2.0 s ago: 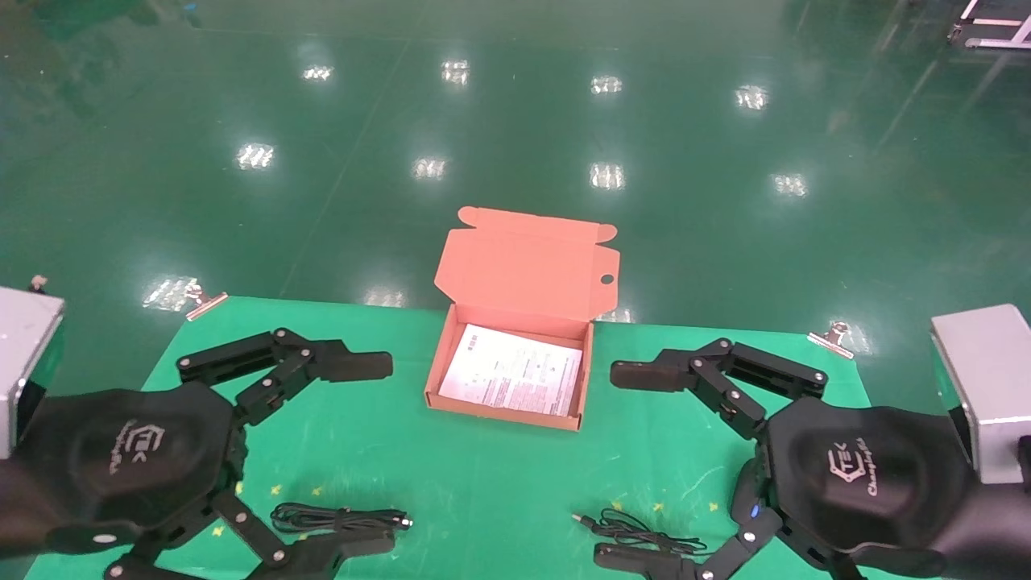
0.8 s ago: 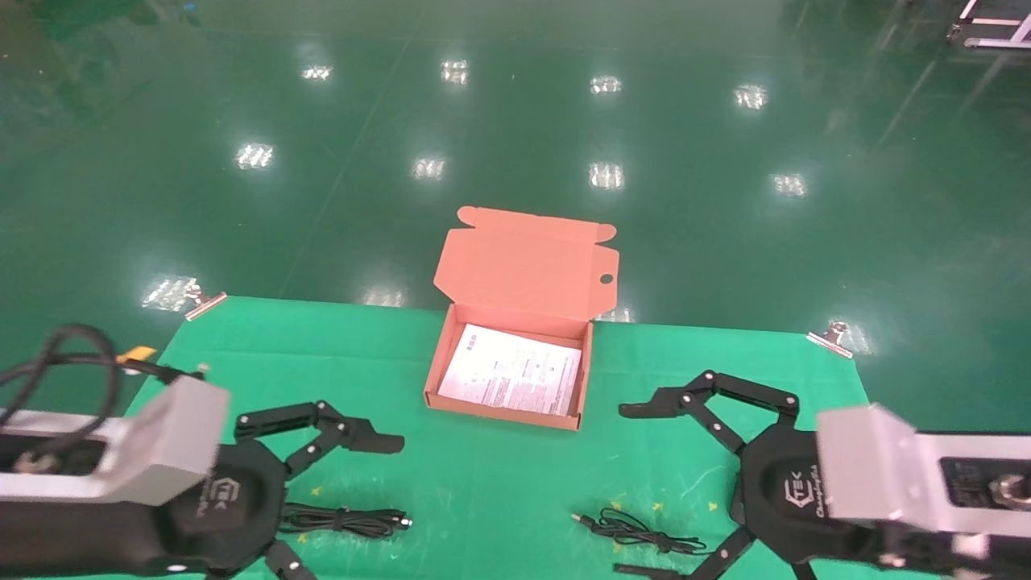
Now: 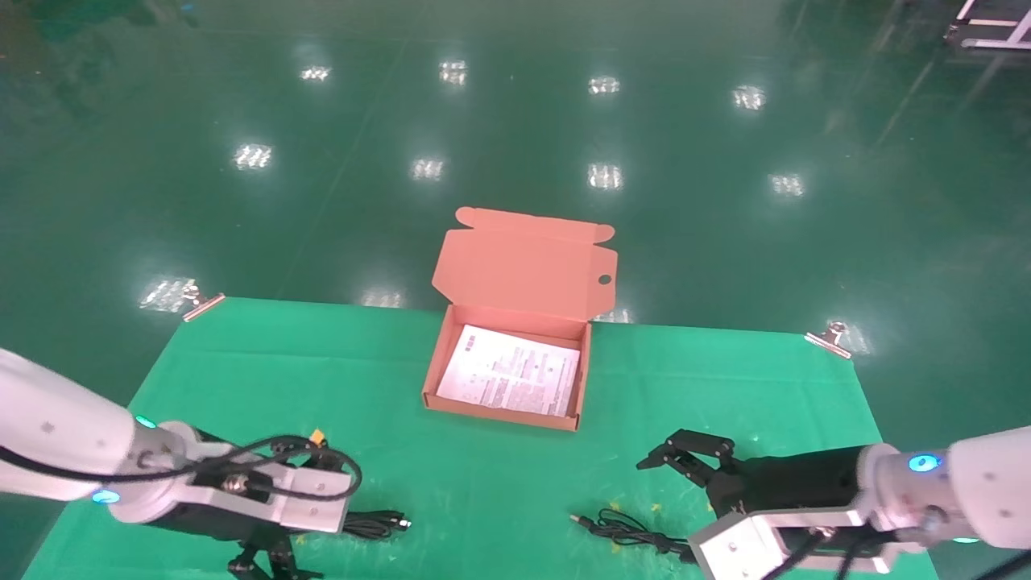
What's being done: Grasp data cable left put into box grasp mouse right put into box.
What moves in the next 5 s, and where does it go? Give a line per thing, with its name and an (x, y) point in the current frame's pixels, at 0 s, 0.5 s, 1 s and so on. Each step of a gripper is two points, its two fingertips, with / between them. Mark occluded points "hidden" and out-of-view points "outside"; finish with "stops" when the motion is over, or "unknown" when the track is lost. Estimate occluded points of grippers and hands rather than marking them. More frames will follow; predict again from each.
black bundled data cable: (340, 520) (340, 520) (340, 520) (340, 520) (340, 520) (340, 519) (341, 515) (323, 512) (292, 436) (320, 272) (351, 187)
black wired mouse: hidden hidden (757, 490) (757, 490) (757, 490) (757, 490) (757, 490) (756, 489) (725, 414) (588, 278) (565, 249)
robot's left gripper: (316, 572)/(340, 495) (324, 566)/(338, 495) (332, 562)/(337, 495) (335, 555)/(339, 491) (334, 554)/(338, 492) (336, 550)/(339, 496) (339, 540)/(341, 508) (334, 537)/(335, 524) (293, 465)/(294, 456) (319, 278)/(318, 269) (351, 199)/(350, 189)
robot's right gripper: (686, 547)/(653, 476) (712, 529)/(686, 466) (691, 554)/(676, 487) (676, 574)/(662, 507) outside/(668, 515) (676, 576)/(665, 519) (671, 566)/(664, 531) (674, 550)/(672, 538) (684, 396)/(684, 390) (594, 196)/(595, 190) (526, 135)/(528, 128)

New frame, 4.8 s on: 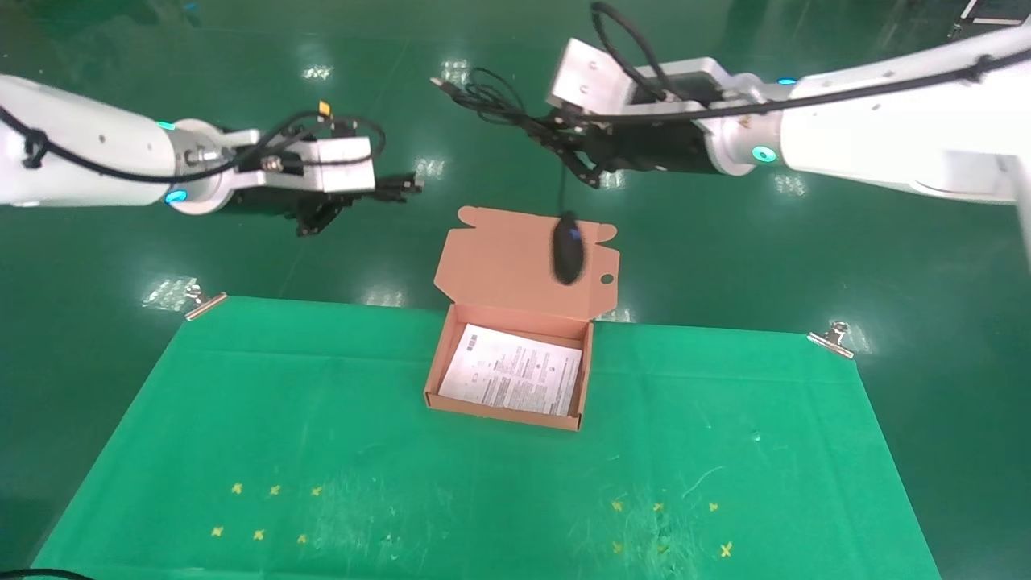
black bundled data cable: (351, 188) (350, 186) (299, 232) (267, 246) (263, 246) (264, 246) (282, 253) (370, 283) (457, 314) (480, 336) (503, 358)
black wired mouse: (567, 250) (562, 247) (525, 298) (501, 365) (495, 381) (492, 384) stops
robot's left gripper: (342, 216)/(342, 206) (348, 199)/(347, 189) (293, 251)/(292, 241) (252, 265)/(251, 256) (251, 266)/(250, 257) (251, 266)/(250, 257) (252, 267)/(251, 258) (348, 284)/(347, 276) (443, 318)/(443, 310) (484, 344)/(484, 336) (502, 364)/(502, 356)
robot's right gripper: (545, 148)/(546, 141) (517, 146)/(519, 140) (508, 231)/(509, 226) (475, 297)/(476, 292) (492, 339)/(493, 334) (514, 361)/(516, 356) (518, 364)/(521, 356) (564, 322)/(576, 297) (660, 307)/(682, 263) (716, 318)/(746, 263) (725, 323)/(755, 263)

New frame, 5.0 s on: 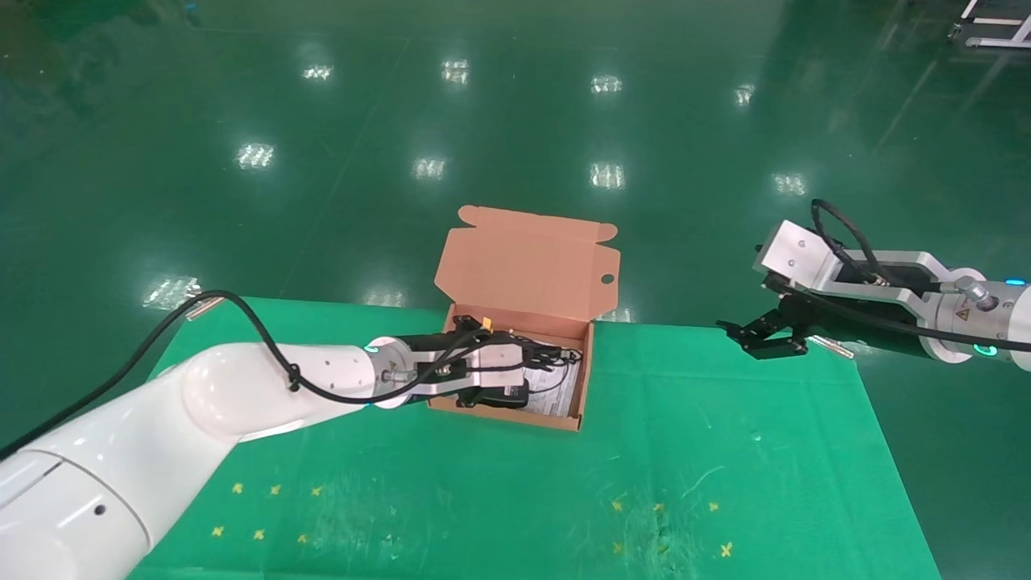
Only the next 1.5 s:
robot's left gripper: (502, 364)/(502, 356) (498, 341)/(498, 324) (489, 264)/(478, 223) (489, 305)/(464, 248)
robot's right gripper: (725, 323)/(755, 263) (727, 299)/(760, 237) (755, 216)/(794, 142) (718, 275)/(753, 206)

